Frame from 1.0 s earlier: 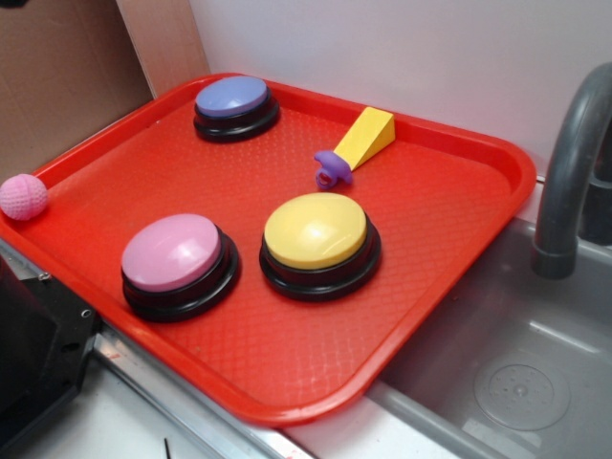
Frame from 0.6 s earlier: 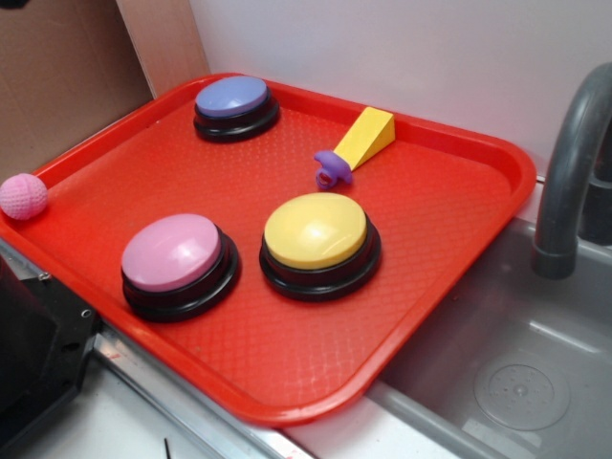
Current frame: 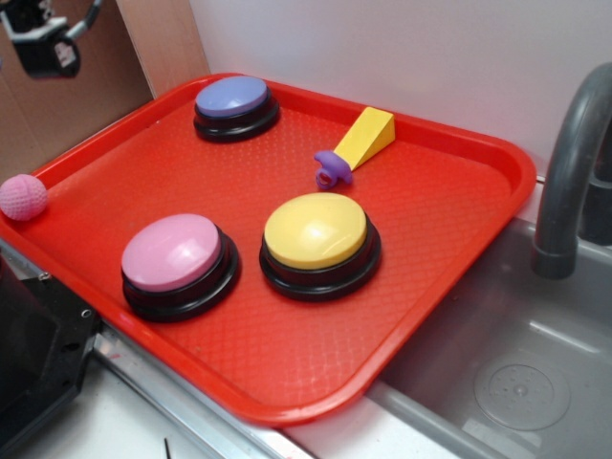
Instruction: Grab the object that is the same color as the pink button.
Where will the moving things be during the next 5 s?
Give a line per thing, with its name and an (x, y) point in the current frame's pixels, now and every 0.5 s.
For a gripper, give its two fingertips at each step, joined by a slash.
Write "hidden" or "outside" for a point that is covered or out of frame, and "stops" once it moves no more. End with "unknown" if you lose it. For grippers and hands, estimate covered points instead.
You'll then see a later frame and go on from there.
robot's right gripper: outside/(66, 75) outside/(21, 126) outside/(47, 169) (2, 201)/(65, 197) (25, 204)/(61, 203) (32, 138)/(51, 139) (35, 69)/(54, 71) (5, 106)/(52, 107) (9, 156)/(54, 165) (11, 162)/(48, 183) outside/(20, 176)

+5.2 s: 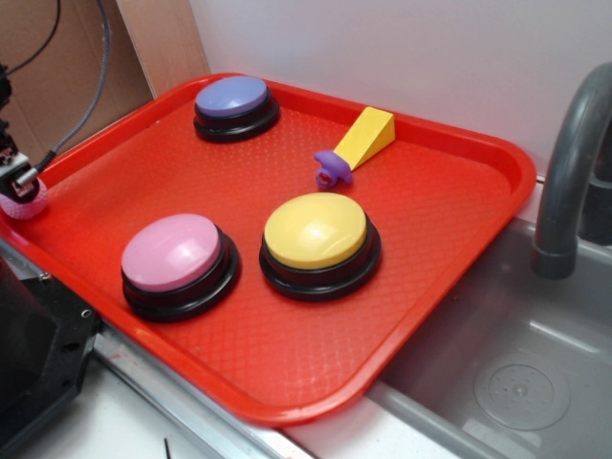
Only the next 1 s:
robot's right gripper: outside/(28, 188) (15, 186)/(46, 205) (24, 192)/(45, 205)

